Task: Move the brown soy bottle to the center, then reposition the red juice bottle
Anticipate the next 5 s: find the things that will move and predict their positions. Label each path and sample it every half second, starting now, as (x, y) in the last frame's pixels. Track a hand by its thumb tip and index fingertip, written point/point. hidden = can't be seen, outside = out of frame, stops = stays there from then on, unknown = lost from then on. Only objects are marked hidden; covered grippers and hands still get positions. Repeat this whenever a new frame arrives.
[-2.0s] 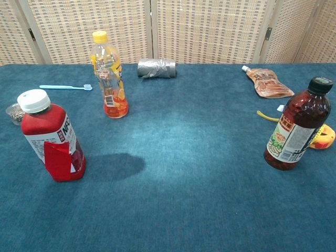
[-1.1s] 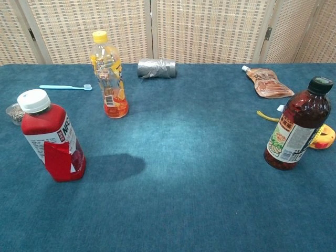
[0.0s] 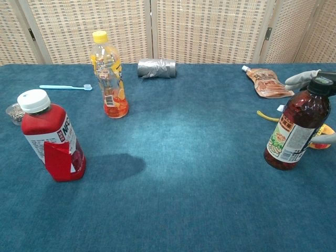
brown soy bottle: (297, 126) (297, 126) (292, 115) (265, 94) (225, 90) (198, 91) (185, 99) (182, 103) (183, 104) (182, 104) (176, 103)
right robot hand: (311, 140)/(286, 82) (299, 139)/(276, 91) (290, 127)/(276, 92) (262, 106)/(250, 73) (222, 101)/(211, 70) (194, 102)/(182, 73) (180, 110)/(169, 82) (177, 114)/(166, 86) (177, 115)/(166, 88) (177, 115)/(166, 88) (171, 114)/(159, 86)

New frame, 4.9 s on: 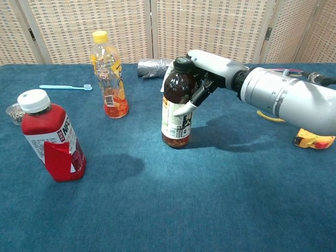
brown soy bottle: (179, 103) (164, 102) (160, 105) stops
left robot hand: outside outside outside outside outside outside outside outside (4, 137)/(9, 82) (23, 144)/(41, 90) (43, 149)/(64, 99)
right robot hand: (174, 114)/(162, 87) (159, 112)/(148, 86) (156, 116)/(139, 69) (166, 110)/(144, 52) (217, 92)/(191, 28) (329, 81)/(303, 6) outside outside outside outside outside

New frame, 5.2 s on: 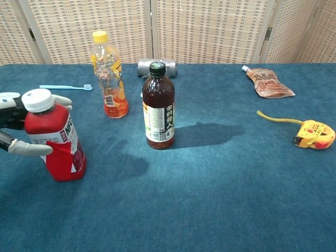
red juice bottle: (55, 137) (57, 135) (57, 133) (67, 124) (85, 121) (102, 129) (122, 134) (143, 151) (155, 161) (165, 169) (166, 178)
left robot hand: (51, 150)/(71, 103) (61, 146)/(76, 112) (65, 135)/(67, 110) (75, 130)/(75, 99) (94, 133)/(93, 92) (112, 146)/(112, 95) (133, 153)/(132, 102) (156, 173)/(156, 122) (169, 183)/(169, 132) (181, 193)/(181, 140) (183, 198)/(189, 148)

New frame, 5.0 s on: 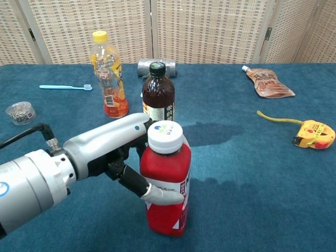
red juice bottle: (166, 178) (163, 178) (159, 178) (161, 182) (166, 185) stops
left robot hand: (183, 198)/(189, 148) (175, 197)/(187, 134) (159, 192)/(174, 126) (143, 191)/(162, 121) (104, 178)/(127, 108) outside outside outside outside outside outside
right robot hand: outside outside outside outside outside outside outside (328, 167)/(290, 83) (287, 185)/(233, 99) (245, 202)/(192, 113) (223, 207)/(169, 119)

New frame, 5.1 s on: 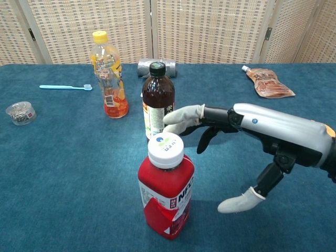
red juice bottle: (166, 186) (166, 186) (166, 186) (168, 186) (182, 176) (213, 153) (234, 138) (239, 138) (240, 140) (238, 143) (236, 145)
right robot hand: (219, 208)/(164, 120) (202, 214)/(148, 128) (190, 220)/(136, 135) (183, 213)/(140, 144) (190, 200)/(157, 149) (221, 176)/(190, 127) (240, 158)/(214, 112) (244, 156)/(221, 113) (245, 158)/(223, 115) (244, 159)/(222, 118) (246, 162)/(219, 100)

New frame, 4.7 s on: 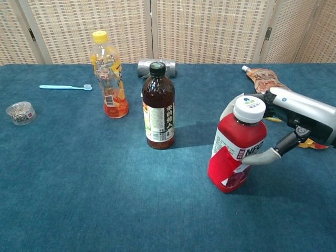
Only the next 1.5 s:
right robot hand: (243, 161)/(220, 120) (251, 160)/(221, 90) (280, 144)/(251, 69) (335, 113)/(326, 43)

